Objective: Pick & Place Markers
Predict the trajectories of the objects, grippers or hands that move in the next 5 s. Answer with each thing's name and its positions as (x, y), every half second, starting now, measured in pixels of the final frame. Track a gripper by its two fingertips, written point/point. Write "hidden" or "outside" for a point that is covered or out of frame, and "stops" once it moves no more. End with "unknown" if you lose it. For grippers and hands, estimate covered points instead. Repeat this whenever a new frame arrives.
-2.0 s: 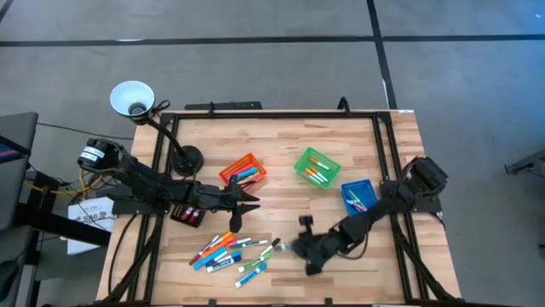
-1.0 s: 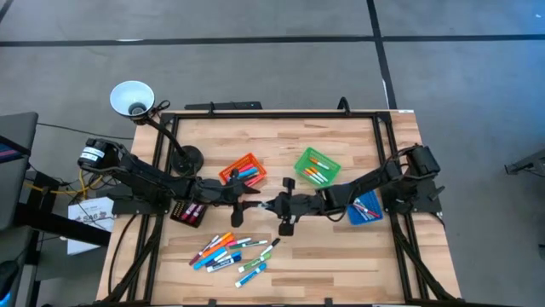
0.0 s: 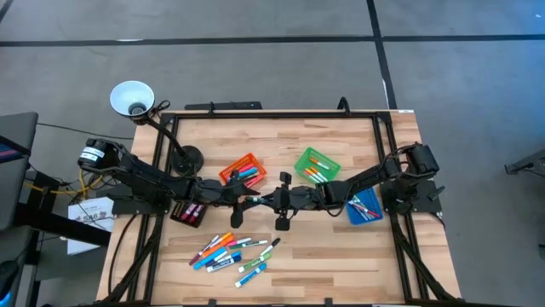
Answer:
teal dry-erase marker: (261, 200) (258, 198) (247, 196) (236, 194) (209, 198) (200, 196) (195, 195) hidden hidden hidden (199, 202)
robot's left gripper: (260, 195)/(261, 202) (261, 197)/(261, 200) (260, 197)/(261, 200) (239, 194)/(239, 198) (206, 195)/(206, 199) (194, 193)/(196, 197) (194, 197)/(197, 203) (206, 205)/(209, 211) (237, 205)/(238, 211) (237, 210)/(239, 215) (242, 211)/(243, 216)
robot's right gripper: (261, 202)/(262, 199) (261, 203)/(262, 196) (265, 208)/(266, 195) (269, 209)/(271, 196) (269, 209)/(271, 196) (270, 209)/(272, 196) (270, 209)/(272, 196) (273, 227)/(271, 215) (278, 256)/(273, 244) (273, 244)/(270, 234) (274, 241)/(271, 233)

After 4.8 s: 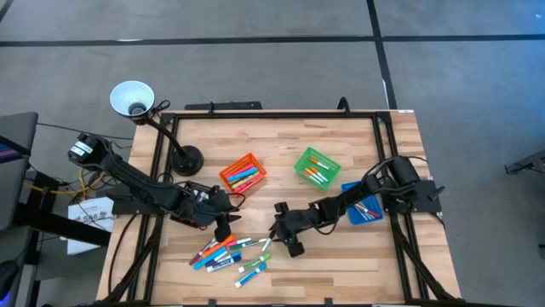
white marker with black cap: (269, 240) (278, 234) hidden hidden hidden hidden (321, 164) stops
thin marker with green cap: (249, 244) (249, 244) (249, 244) (249, 244) (249, 244) (249, 244) (249, 244) (249, 244) (249, 244) (250, 243) (275, 217)
robot's left gripper: (240, 211)/(241, 217) (242, 200)/(244, 205) stops
robot's right gripper: (272, 241)/(270, 231) (276, 239)/(274, 234) (274, 237)/(273, 233) (297, 183)/(297, 180) (325, 162)/(326, 161) (322, 165)/(325, 159) (296, 195)/(298, 189) (266, 239)/(265, 232) (257, 243)/(256, 237) (257, 240)/(257, 237) (281, 218)/(281, 217)

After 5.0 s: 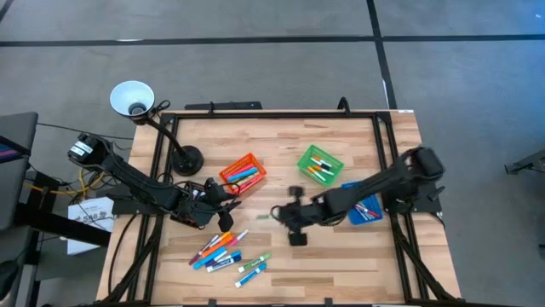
thin marker with green cap: (275, 217) (352, 192) (358, 204) stops
white marker with pink cap: (239, 238) (239, 238) (239, 238) (239, 238) (239, 238) (239, 238) (239, 238) (239, 238) (239, 238) (243, 237) (255, 235)
thin marker with maroon cap: (204, 250) (203, 249) (201, 247) (198, 243) (195, 240) stops
robot's left gripper: (239, 197)/(241, 202) (239, 197)/(242, 202) (239, 197)/(242, 202) (239, 197)/(242, 202) (240, 197)/(243, 202) (246, 218)/(246, 223) (247, 235)/(248, 240) (239, 236)/(240, 242) (237, 238)/(238, 243) (241, 234)/(241, 235) (260, 231)/(260, 233)
robot's right gripper: (281, 218)/(281, 217) (355, 194)/(357, 192) (370, 207)/(373, 205) (362, 201)/(366, 199) (349, 201)/(353, 199) (312, 211)/(313, 207) (306, 209)/(307, 205) (299, 210)/(300, 206) (286, 213)/(287, 209) (274, 227)/(275, 218) (270, 236)/(269, 226)

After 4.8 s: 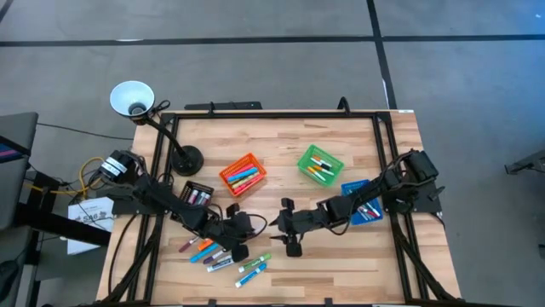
white marker with pink cap: (250, 236) (261, 233) (268, 227) (268, 227) (269, 226) (294, 195) (323, 165) hidden hidden hidden hidden
robot's left gripper: (255, 232)/(255, 234) (262, 231)/(263, 233) (265, 226)/(266, 229) (266, 225)/(267, 229) (267, 223)/(267, 230) (267, 223)/(267, 230) (268, 222)/(268, 229) (269, 218)/(269, 225) (269, 218)/(269, 224) (269, 219)/(269, 225) (248, 236)/(249, 242)
robot's right gripper: (270, 237)/(269, 226) (270, 235)/(269, 226) (269, 230)/(269, 226) (269, 230)/(269, 228) (270, 228)/(270, 226) (294, 191)/(294, 189) (324, 168)/(325, 166) (317, 171)/(319, 169) (317, 172)/(320, 168) (312, 171)/(315, 167) (310, 171)/(314, 167)

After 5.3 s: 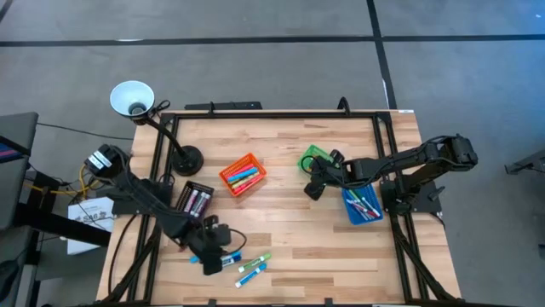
white marker with purple cap: hidden hidden hidden (241, 221) (255, 210) (261, 208) (263, 207) (267, 204) (276, 197) hidden hidden
robot's left gripper: (227, 246)/(227, 252) (219, 252)/(220, 258) (224, 248)/(224, 249) (250, 215)/(250, 217) (264, 204)/(264, 206) (266, 204)/(266, 206) (265, 203)/(266, 206) stops
robot's right gripper: (310, 173)/(313, 169) (309, 175)/(312, 171) (300, 177)/(302, 173) (275, 201)/(276, 191) (256, 212)/(256, 202) (254, 211)/(254, 204) (255, 210)/(255, 207) (256, 211)/(256, 207) (278, 193)/(278, 190) (318, 168)/(320, 166) (320, 171)/(323, 166)

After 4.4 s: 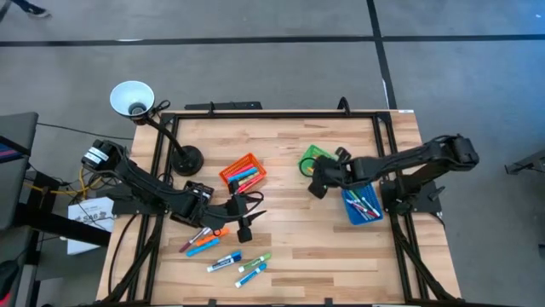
light green dry-erase marker: (255, 263) (255, 263) (255, 263) (255, 263) (255, 263) (255, 263) (255, 263) (255, 263) (255, 263) (254, 257) (269, 206)
light blue dry-erase marker: (250, 275) (250, 275) (250, 275) (250, 275) (250, 275) (250, 275) (250, 275) (250, 275) (250, 275) (272, 281) (301, 281)
dark blue dry-erase marker: (224, 264) (224, 264) (224, 264) (224, 264) (224, 264) (224, 264) (224, 264) (224, 264) (224, 264) (222, 260) (221, 253)
robot's right gripper: (317, 169)/(319, 167) (320, 170)/(322, 166) (313, 174)/(318, 165) (298, 190)/(302, 181) (275, 241)/(272, 233) (268, 255)/(265, 249) (270, 262)/(265, 254) (271, 262)/(265, 253) (268, 265)/(262, 256) (263, 252)/(262, 249) (281, 206)/(280, 203)

